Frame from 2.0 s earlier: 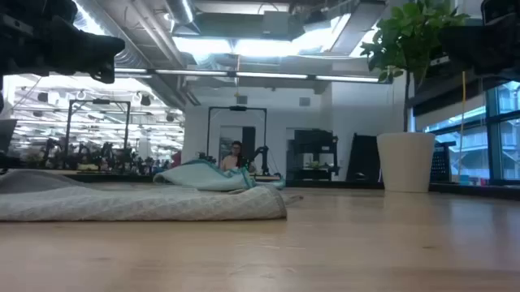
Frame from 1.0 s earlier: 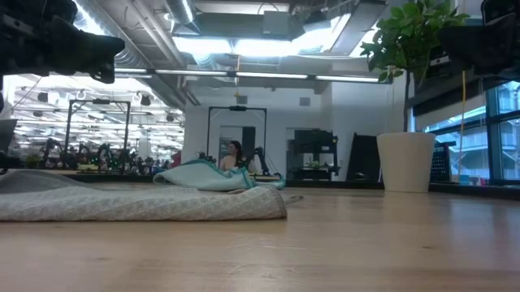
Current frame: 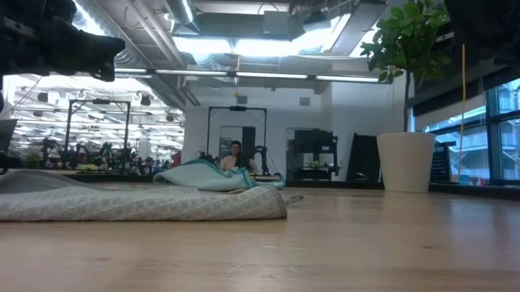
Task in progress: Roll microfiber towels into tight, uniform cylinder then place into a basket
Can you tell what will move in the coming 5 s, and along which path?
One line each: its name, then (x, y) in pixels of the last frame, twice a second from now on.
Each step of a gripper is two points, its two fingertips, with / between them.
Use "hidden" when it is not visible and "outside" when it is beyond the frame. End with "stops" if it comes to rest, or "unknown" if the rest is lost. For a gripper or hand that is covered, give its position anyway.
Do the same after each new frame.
robot's left gripper: (122, 44)/(122, 44) (123, 23)/(123, 23) (129, 31)/(129, 31) (130, 34)/(130, 34) stops
robot's right gripper: outside outside (378, 6)/(378, 6) (308, 42)/(309, 46) (285, 101)/(293, 107) (276, 147)/(285, 150) (277, 170)/(286, 172) (275, 175)/(281, 177) (281, 176)/(281, 177) stops

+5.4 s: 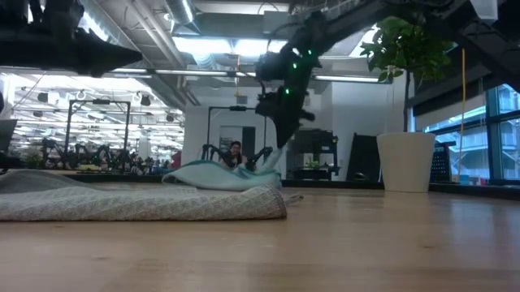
light blue microfiber towel: (227, 175) (233, 162) (238, 153) (237, 143) stops
robot's left gripper: (142, 57)/(142, 57) (146, 58)/(146, 58) (157, 100)/(157, 100) (157, 133)/(157, 133) (177, 128)/(177, 129) (190, 144)/(191, 145) (199, 167)/(201, 167) (194, 178)/(196, 178) (195, 178)/(197, 178) (197, 185)/(199, 185) (201, 185)/(201, 185)
robot's right gripper: (278, 144)/(278, 144) (258, 98)/(258, 98) (262, 70)/(262, 70) (254, 54)/(254, 54) stops

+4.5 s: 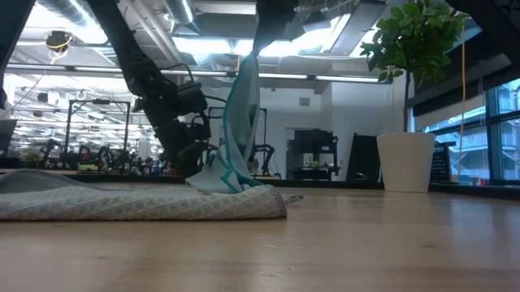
light blue microfiber towel: (236, 140) (238, 141) (238, 142) (239, 143) (240, 143) (240, 144) (240, 144) (240, 148) (237, 154) (232, 157) (227, 160)
robot's left gripper: (197, 185)/(199, 185) (201, 185)/(201, 185) (185, 150)/(185, 150) (186, 161)/(188, 161) (201, 177)/(204, 177) (202, 182)/(204, 183) (202, 187)/(203, 188) (199, 168)/(199, 168) (180, 133)/(180, 133) (143, 103)/(143, 103) (131, 117)/(131, 117)
robot's right gripper: (254, 54)/(254, 54) (255, 55)/(255, 55) (266, 62)/(266, 62) (265, 62)/(266, 62) (264, 61)/(264, 61) (263, 61)/(263, 61) (263, 61)/(263, 61) (268, 63)/(268, 63) (283, 67)/(283, 67) (296, 75)/(296, 75) (292, 81)/(293, 80)

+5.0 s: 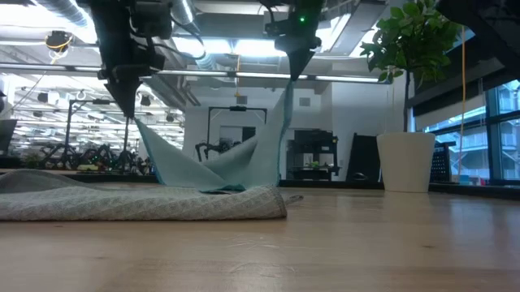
light blue microfiber towel: (227, 160) (218, 164) (209, 169) (203, 172) (203, 172) (203, 172) (203, 172) (205, 171) (216, 161) (219, 136) (225, 118)
robot's left gripper: (131, 117)/(131, 117) (130, 117)/(130, 117) (130, 118)/(130, 118) (130, 118)/(130, 118) (130, 118)/(130, 118) (131, 118)/(131, 118) (131, 118)/(131, 118) (131, 118)/(131, 118) (130, 113)/(130, 113) (125, 90)/(125, 90) (138, 57)/(138, 57)
robot's right gripper: (292, 81)/(293, 80) (273, 71)/(274, 74) (257, 76)/(250, 83) (228, 154)/(225, 150) (246, 189)/(244, 181) (242, 187)/(242, 184) (240, 184)/(240, 183) (237, 175)/(237, 175) (242, 132)/(242, 132) (256, 77)/(256, 77) (284, 51)/(284, 51)

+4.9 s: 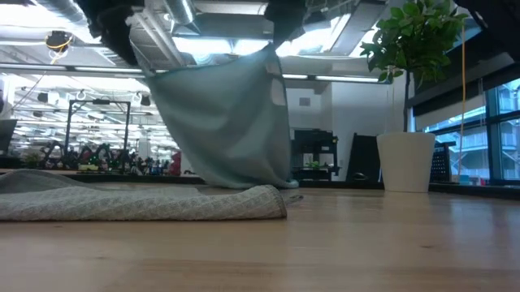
light blue microfiber towel: (225, 119) (227, 111) (240, 116) (237, 118) (237, 118) (237, 118) (236, 117) (242, 105) (239, 119) (238, 131) (230, 147)
robot's left gripper: (135, 64)/(135, 64) (148, 37)/(148, 37) (161, 51)/(161, 51) (161, 52)/(161, 52) (161, 52)/(161, 52) (160, 53)/(160, 53) (170, 43)/(170, 43) (175, 31)/(175, 31) (158, 57)/(158, 57) (149, 57)/(149, 57) (125, 90)/(125, 90)
robot's right gripper: (277, 50)/(277, 50) (303, 36)/(303, 36) (303, 37)/(303, 37) (300, 40)/(300, 40) (300, 41)/(300, 41) (299, 41)/(299, 41) (292, 37)/(292, 37) (295, 26)/(295, 26) (310, 51)/(310, 51) (316, 72)/(316, 72) (324, 102)/(324, 102)

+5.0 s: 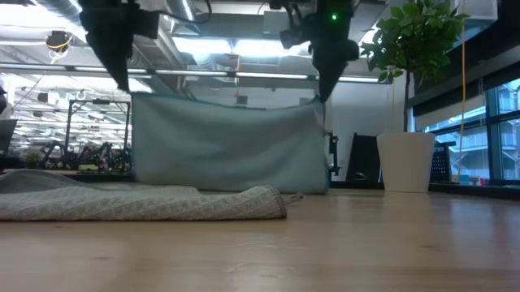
light blue microfiber towel: (230, 147) (231, 158) (231, 166) (232, 166) (239, 166) (243, 170) (243, 174) (240, 177) (237, 183) stops
robot's left gripper: (125, 90)/(125, 90) (111, 126)/(111, 126) (130, 125)/(130, 125) (145, 120)/(145, 120) (163, 113)/(163, 113) (168, 141)/(168, 141) (165, 143)/(165, 143) (166, 143)/(167, 143) (170, 143)/(173, 144) (171, 171)/(173, 172) (164, 190)/(165, 191)
robot's right gripper: (324, 102)/(324, 102) (342, 138)/(342, 138) (328, 138)/(328, 138) (316, 137)/(316, 137) (316, 138)/(316, 138) (318, 140)/(318, 140) (308, 138)/(308, 138) (309, 142)/(310, 140) (300, 149)/(304, 145) (288, 163)/(291, 164) (288, 165)/(292, 166)

